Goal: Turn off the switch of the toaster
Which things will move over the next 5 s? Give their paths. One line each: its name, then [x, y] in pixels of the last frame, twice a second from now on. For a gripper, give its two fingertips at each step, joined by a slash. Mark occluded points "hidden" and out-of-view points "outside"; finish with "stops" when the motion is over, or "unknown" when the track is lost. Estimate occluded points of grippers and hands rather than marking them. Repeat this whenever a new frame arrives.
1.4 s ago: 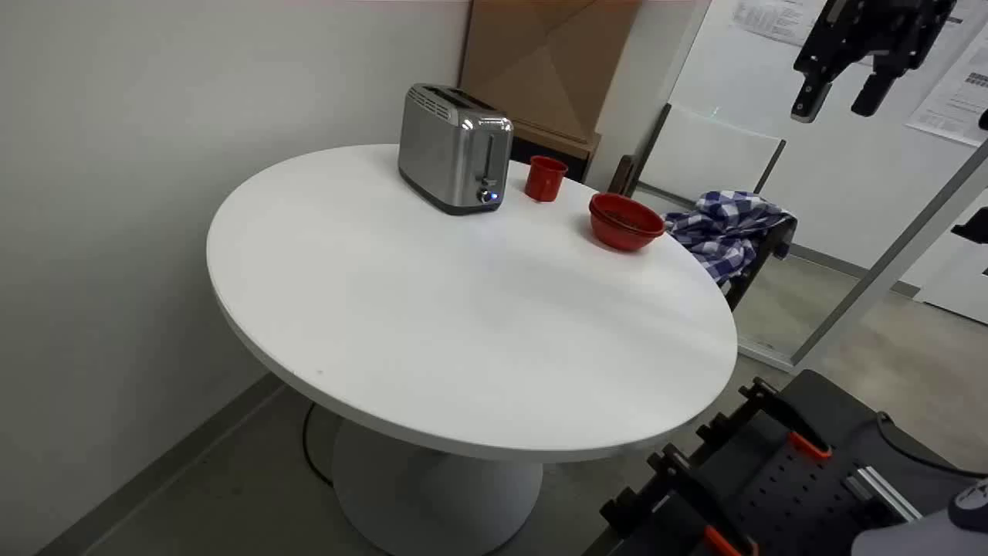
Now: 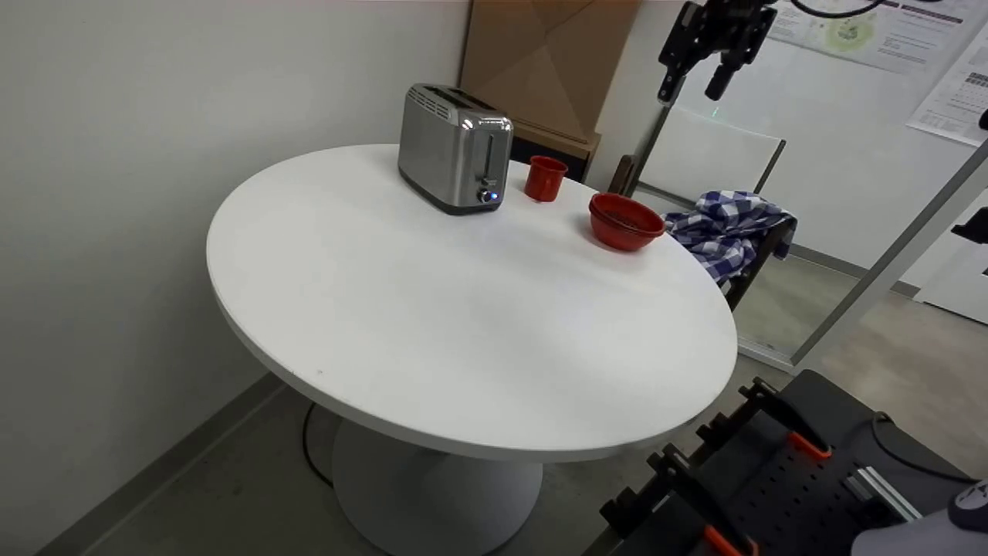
gripper: [708, 97]/[665, 104] [659, 122]/[620, 130] [625, 147]/[589, 156] [593, 167]/[559, 178] [573, 178]/[540, 190] [559, 179]/[527, 191] [544, 182]/[512, 194] [533, 189]/[501, 201] [528, 194]/[496, 205] [528, 190]/[497, 202] [531, 171]/[500, 182]

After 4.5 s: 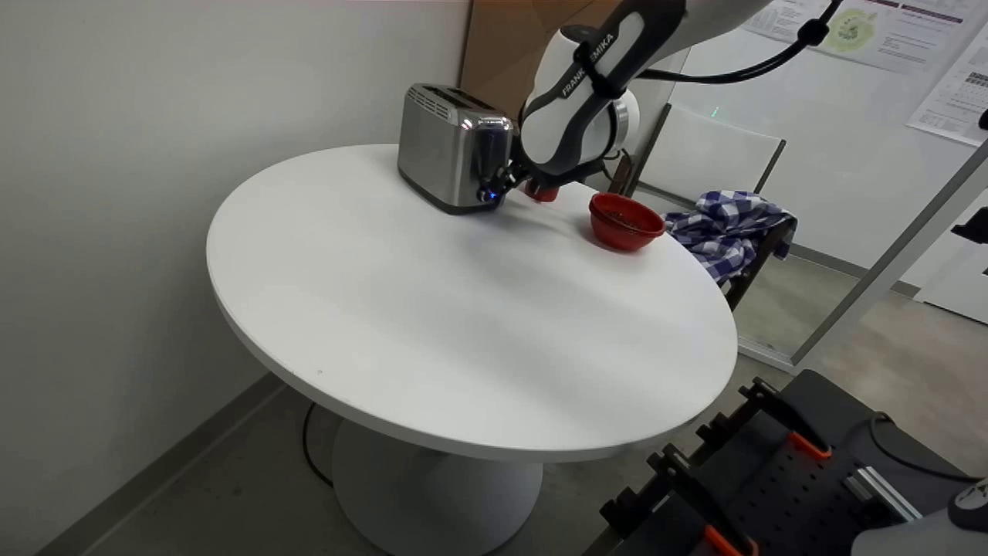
toaster lever: [488, 182] [488, 182] [488, 182] [488, 182] [488, 182] [488, 182] [491, 168] [495, 150] stops
gripper: [528, 191]/[496, 203] [531, 172]/[500, 183] [537, 179]/[507, 191] [542, 189]/[512, 201] [533, 197]/[502, 209] [529, 190]/[498, 202] [528, 190]/[495, 199] [532, 202]/[499, 211] [559, 176]/[525, 182] [610, 172]/[574, 177] [660, 180]/[627, 186]

